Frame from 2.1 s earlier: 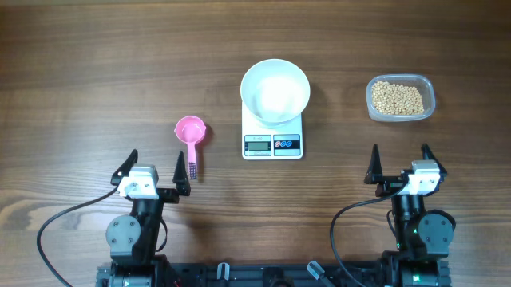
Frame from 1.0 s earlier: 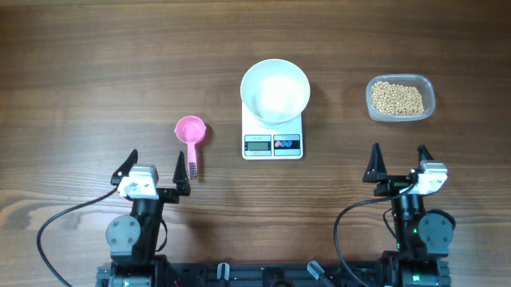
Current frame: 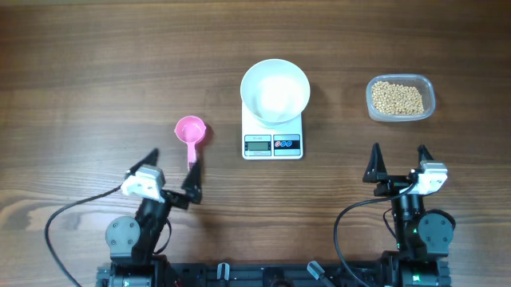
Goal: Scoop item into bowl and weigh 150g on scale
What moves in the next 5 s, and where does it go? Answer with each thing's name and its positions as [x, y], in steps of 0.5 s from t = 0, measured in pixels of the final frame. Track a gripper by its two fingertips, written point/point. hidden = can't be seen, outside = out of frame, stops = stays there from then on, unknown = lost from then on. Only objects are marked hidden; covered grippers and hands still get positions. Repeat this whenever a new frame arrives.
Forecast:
robot's left gripper: [159, 150]/[198, 159] [175, 144]/[212, 171] [169, 122]/[206, 132] [162, 135]/[200, 133] [157, 141]/[196, 134] [164, 137]/[200, 126] [157, 145]/[193, 128] [158, 160]/[193, 141] [167, 165]/[200, 146] stops

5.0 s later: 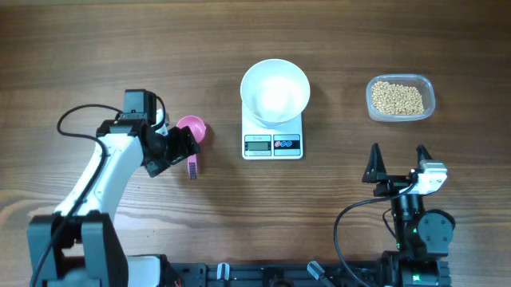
pink measuring scoop: [191, 140] [191, 140] [191, 140] [190, 141] [193, 128] [201, 120] [205, 107] [207, 84] [214, 65] [231, 49] [239, 53]
robot's left gripper: [171, 164]/[199, 149] [182, 160]/[207, 149] [192, 157]/[204, 152] [198, 153]/[199, 152] [209, 134]/[209, 134] [218, 143]/[218, 143] [220, 128]/[220, 128] [218, 117]/[218, 117] [243, 65]/[243, 65] [256, 58]/[256, 58] [263, 62]/[263, 62]
robot's right gripper: [375, 145]/[418, 146] [375, 145]/[418, 146] [375, 145]/[418, 146] [375, 145]/[418, 146] [375, 145]/[418, 146] [369, 145]/[395, 147] [389, 138]/[388, 141] [362, 98]/[384, 117] [285, 102]/[291, 107] [282, 82]/[284, 91] [285, 74]/[285, 82]

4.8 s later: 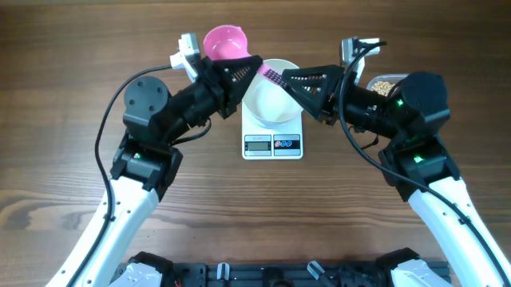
pink measuring scoop: [235, 51] [246, 55] [249, 57] [258, 55] [295, 44] [332, 33] [389, 49] [395, 82] [404, 84] [408, 72] [413, 50]
robot's left gripper: [260, 61]/[260, 61] [270, 66]/[270, 66] [275, 68]/[275, 68] [274, 68]/[274, 68] [271, 84]/[279, 60] [242, 109]/[269, 93] [219, 132]/[253, 119] [219, 136]/[251, 125] [227, 143]/[246, 138] [262, 141]/[262, 141] [281, 141]/[281, 141]
robot's right gripper: [285, 75]/[285, 83] [285, 75]/[285, 81] [285, 76]/[284, 80] [284, 80]/[284, 80] [291, 72]/[291, 72] [351, 56]/[351, 57] [407, 72]/[408, 72] [406, 99]/[407, 99] [415, 98]/[416, 98] [419, 81]/[419, 81] [423, 68]/[423, 68]

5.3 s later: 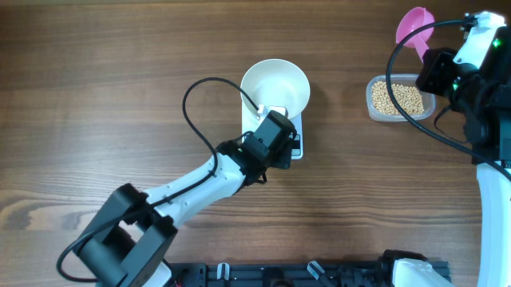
pink measuring scoop: [418, 36] [415, 43] [413, 49] [413, 51] [413, 51] [413, 52] [412, 52] [412, 55] [411, 58] stops
robot's right gripper: [428, 54]/[428, 54] [426, 60]/[426, 60] [424, 64]/[424, 65] [423, 66]/[424, 66] [423, 66]/[424, 66] [423, 67]/[424, 67] [423, 67]/[424, 67] [422, 69]/[423, 69] [422, 72]/[422, 72] stops

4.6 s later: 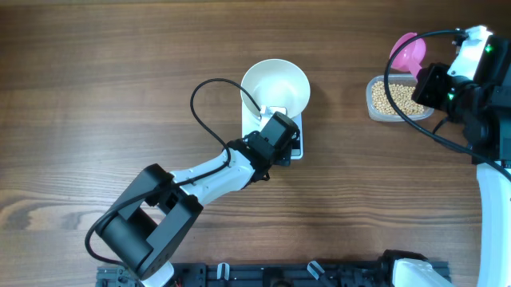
pink measuring scoop: [411, 59] [411, 61] [409, 64] [402, 72] [400, 75] [409, 56] [413, 54] [410, 73] [428, 76] [420, 82] [409, 90]
robot's left gripper: [279, 143]/[279, 143] [277, 145]/[277, 145] [233, 135]/[251, 136] [180, 140]/[222, 134] [180, 140]/[222, 134] [180, 140]/[222, 134] [180, 140]/[222, 134] [184, 134]/[225, 128] [177, 132]/[216, 120] [170, 131]/[206, 119] [170, 130]/[206, 119]
robot's right gripper: [421, 73]/[421, 74] [421, 74]/[421, 74] [418, 81]/[418, 81] [412, 82]/[413, 82] [411, 86]/[411, 86] [423, 62]/[423, 62] [426, 54]/[426, 55] [421, 84]/[422, 84] [439, 87]/[439, 87] [422, 92]/[422, 92] [418, 94]/[419, 94]

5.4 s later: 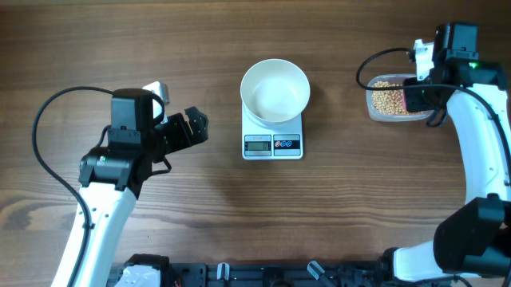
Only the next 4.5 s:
robot's right gripper: [420, 97]/[421, 97] [409, 100]/[409, 100] [402, 102]/[402, 102] [412, 107]/[413, 107] [405, 107]/[406, 107] [414, 106]/[414, 106] [413, 107]/[413, 107] [420, 110]/[420, 110] [429, 111]/[429, 111] [441, 114]/[442, 115]

